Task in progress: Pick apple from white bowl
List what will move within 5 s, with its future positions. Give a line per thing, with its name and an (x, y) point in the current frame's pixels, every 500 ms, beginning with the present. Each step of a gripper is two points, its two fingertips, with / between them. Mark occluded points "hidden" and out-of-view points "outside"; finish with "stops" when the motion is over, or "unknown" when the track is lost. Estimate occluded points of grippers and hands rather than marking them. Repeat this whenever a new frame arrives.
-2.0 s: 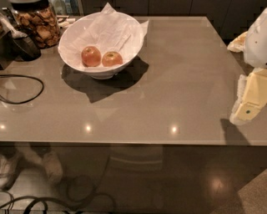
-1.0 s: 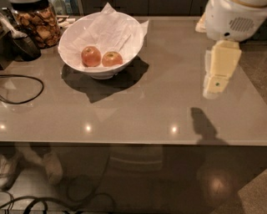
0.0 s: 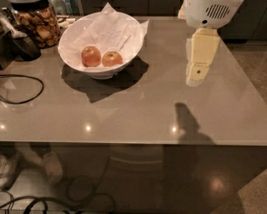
robot gripper: (193, 84)/(191, 60) (176, 69)/(176, 46) (163, 58)/(163, 35) (151, 48)/(151, 26) (137, 43)/(137, 22) (125, 39)/(124, 19) (117, 37)/(117, 18) (114, 38)/(113, 19) (112, 42)/(112, 23) (111, 48)/(111, 29) (112, 54)/(113, 35)

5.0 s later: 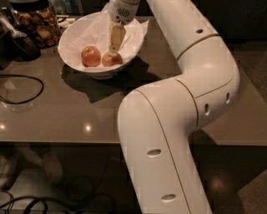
robot gripper: (112, 54)/(113, 35) (114, 59)/(115, 39) (114, 61)/(116, 42) (115, 62)/(116, 43) (112, 63)/(113, 44) (112, 64)/(113, 46) (112, 66)/(113, 48) (112, 67)/(113, 49) (112, 68)/(113, 50) (112, 69)/(113, 51) (113, 68)/(113, 53)

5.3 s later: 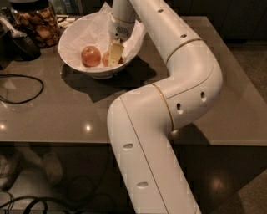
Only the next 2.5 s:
red-yellow apple: (113, 60) (112, 59) (112, 59) (107, 54) (102, 49) (98, 46)
robot gripper: (113, 67)/(113, 54) (112, 65)/(113, 54) (111, 64)/(112, 53) (107, 59)/(108, 48) (102, 55)/(103, 44) (98, 53)/(99, 41)

